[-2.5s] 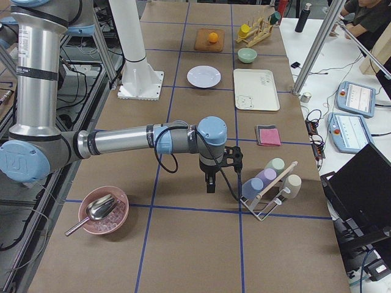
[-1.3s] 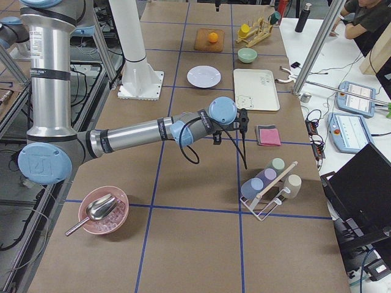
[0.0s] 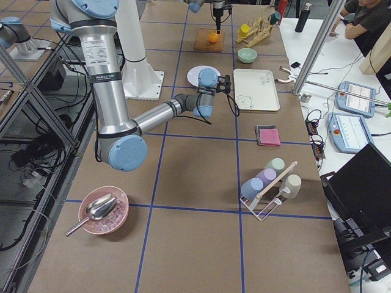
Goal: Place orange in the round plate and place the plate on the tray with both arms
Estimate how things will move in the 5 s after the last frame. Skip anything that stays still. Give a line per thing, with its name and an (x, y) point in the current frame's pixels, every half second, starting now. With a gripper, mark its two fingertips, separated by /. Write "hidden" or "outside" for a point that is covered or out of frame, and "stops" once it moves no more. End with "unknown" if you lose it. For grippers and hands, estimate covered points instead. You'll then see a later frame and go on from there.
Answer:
orange: (213, 38) (213, 38) (213, 38) (213, 38) (214, 38) (213, 46) (210, 55) (203, 64) (202, 71) stops
robot's left gripper: (218, 27)/(218, 33) (218, 30)/(218, 36) (215, 33)/(216, 39) (212, 35)/(213, 41) (213, 37)/(213, 42) (215, 41)/(217, 46) (207, 55)/(208, 60) (200, 66)/(201, 71) (200, 68)/(201, 74) (202, 64)/(204, 70) (207, 51)/(208, 58)
robot's right gripper: (210, 83)/(211, 99) (207, 83)/(208, 99) (205, 83)/(206, 98) (205, 83)/(205, 98) (204, 80)/(205, 95) (204, 72)/(206, 87) (203, 75)/(205, 89) (202, 74)/(204, 88) (202, 75)/(203, 89) stops

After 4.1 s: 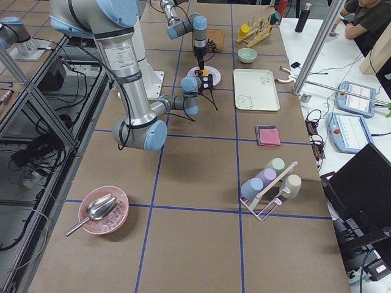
orange: (202, 72) (202, 71) (203, 70) (204, 69) (214, 64) (225, 59) (239, 64) (252, 72) (253, 76) (254, 80) (254, 83)
round white plate: (204, 76) (204, 75) (204, 74) (205, 72) (214, 68) (224, 63) (238, 68) (250, 74) (251, 78) (252, 83) (252, 86)
robot's left gripper: (200, 68)/(201, 74) (203, 62)/(205, 68) (207, 50)/(208, 56) (213, 39)/(214, 45) (221, 29)/(220, 34) (225, 21)/(223, 27) (226, 17)/(224, 24) stops
robot's right gripper: (201, 75)/(202, 89) (200, 76)/(201, 88) (200, 76)/(201, 86) (201, 73)/(201, 78) (203, 71)/(203, 72) (217, 66)/(217, 66) (233, 71)/(233, 71) (239, 76)/(238, 76) (239, 81)/(239, 82) (242, 85)/(241, 86) (244, 75)/(238, 88)

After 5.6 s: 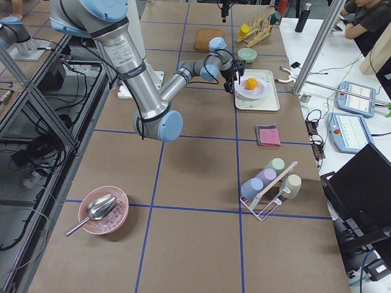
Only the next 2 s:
robot's left gripper: (227, 16)/(224, 22) (226, 11)/(222, 17) (223, 3)/(219, 9) outside/(217, 4) outside/(216, 4)
robot's right gripper: (236, 81)/(232, 93) (240, 88)/(239, 101) (239, 114)/(242, 129) (225, 149)/(229, 167) (214, 162)/(216, 181)

